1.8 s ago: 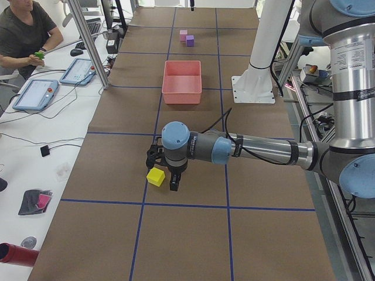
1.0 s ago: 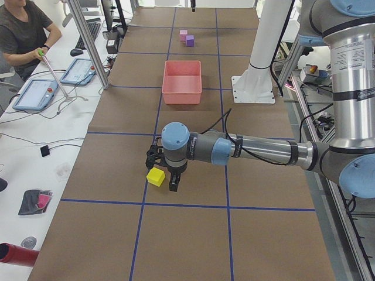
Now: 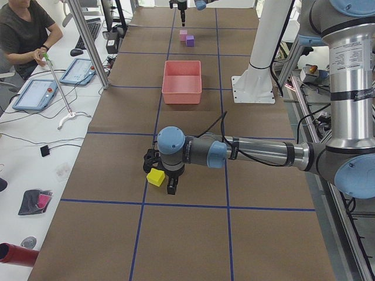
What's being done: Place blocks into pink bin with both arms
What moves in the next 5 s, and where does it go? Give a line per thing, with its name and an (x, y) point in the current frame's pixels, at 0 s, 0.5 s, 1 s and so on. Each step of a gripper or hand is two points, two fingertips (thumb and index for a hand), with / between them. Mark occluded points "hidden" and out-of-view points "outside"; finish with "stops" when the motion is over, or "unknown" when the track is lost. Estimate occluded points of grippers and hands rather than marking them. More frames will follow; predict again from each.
pink block: (183, 35) (183, 35) (183, 35) (183, 35) (182, 36) (181, 36) (183, 44) (185, 52) (187, 60) (188, 65) (189, 68)
hand on the left: (43, 52)/(45, 61) (46, 44)/(47, 49) (48, 37)/(48, 37) (50, 34)/(49, 31) stops
robot's left gripper: (173, 191)/(178, 171) (173, 191)/(177, 171) (172, 191)/(176, 171) (172, 190)/(176, 170) (171, 189)/(175, 170) (167, 178)/(173, 160) (162, 172)/(170, 156) (162, 168)/(169, 153) (163, 163)/(170, 149) (164, 165)/(169, 150) (169, 164)/(166, 149)
robot's right gripper: (183, 28)/(183, 23) (180, 35)/(180, 29) (181, 36)/(181, 30) (182, 37)/(182, 31) (184, 38)/(184, 33) (179, 37)/(179, 33) (173, 42)/(175, 38) (181, 54)/(183, 51) (186, 63)/(188, 59) (188, 69)/(189, 65) (188, 71)/(190, 67)

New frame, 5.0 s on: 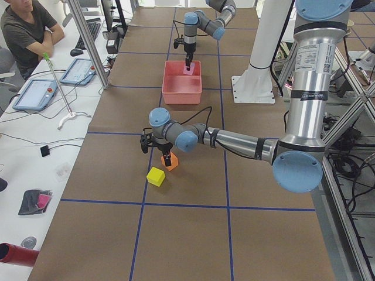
orange block: (170, 162) (170, 162) (170, 162) (170, 162) (168, 154) (165, 133) (171, 108) (176, 83) (181, 80) (186, 83) (187, 86)
pink block: (189, 68) (188, 73) (188, 77) (188, 77) (188, 77) (188, 77) (188, 77) (188, 77) hidden hidden hidden
robot's left gripper: (169, 164)/(166, 149) (171, 159)/(163, 147) (172, 163)/(164, 151) (175, 165)/(167, 154) (174, 163)/(169, 155) (166, 128)/(160, 122) (169, 91)/(164, 85) (180, 80)/(176, 74) (188, 82)/(185, 77) (189, 85)/(186, 80) (190, 87)/(187, 82)
robot's right gripper: (188, 71)/(190, 67) (188, 71)/(190, 64) (185, 69)/(187, 63) (183, 65)/(186, 59) (176, 52)/(180, 47) (177, 42)/(181, 36) (184, 39)/(185, 33) (187, 39)/(185, 33) (188, 40)/(186, 34) (190, 43)/(187, 36) (192, 44)/(189, 38)

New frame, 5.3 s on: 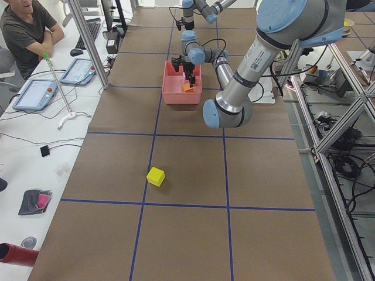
yellow block: (156, 177) (156, 177) (156, 177) (156, 177) (156, 177) (156, 177) (156, 177) (156, 177) (156, 177) (159, 163) (167, 128)
purple block: hidden hidden hidden (176, 52) (177, 62) (178, 71) (178, 77) (178, 78) (177, 79) (177, 80) hidden
robot's left gripper: (191, 88)/(187, 81) (189, 84)/(184, 75) (183, 99)/(182, 89) (162, 129)/(167, 116) (138, 163)/(147, 150) (138, 175)/(148, 161) (143, 183)/(152, 168) (149, 181)/(158, 166) (151, 184)/(159, 170) (153, 167)/(157, 158) (156, 113)/(156, 103)
robot's right gripper: (192, 44)/(190, 39) (191, 44)/(188, 40) (178, 45)/(178, 41) (175, 54)/(176, 50) (179, 72)/(181, 68) (178, 78)/(179, 73) (177, 79)/(179, 73) (176, 72)/(178, 66) (175, 66)/(177, 61) (173, 52)/(175, 47) (175, 40)/(176, 35)

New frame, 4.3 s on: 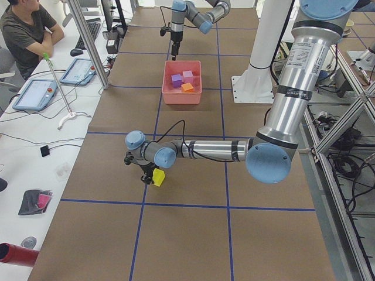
yellow block: (156, 177) (164, 142) (171, 107) (177, 80) (176, 83) (175, 85) (174, 87) stops
robot's left gripper: (153, 180)/(158, 170) (151, 134)/(153, 125) (168, 89)/(168, 80) (175, 84)/(175, 77) (174, 89)/(173, 82) (174, 90)/(174, 83) (174, 90)/(173, 80) (173, 89)/(172, 77) (165, 120)/(169, 105) (152, 173)/(161, 156) (150, 199)/(160, 181)
robot's right gripper: (173, 58)/(176, 53) (174, 44)/(175, 39) (176, 38)/(177, 32) (176, 38)/(177, 32) (176, 38)/(178, 32) (176, 38)/(178, 33) (176, 38)/(177, 33) (174, 30)/(175, 25) (177, 15)/(177, 10) (179, 11)/(179, 7) (177, 10)/(177, 6)

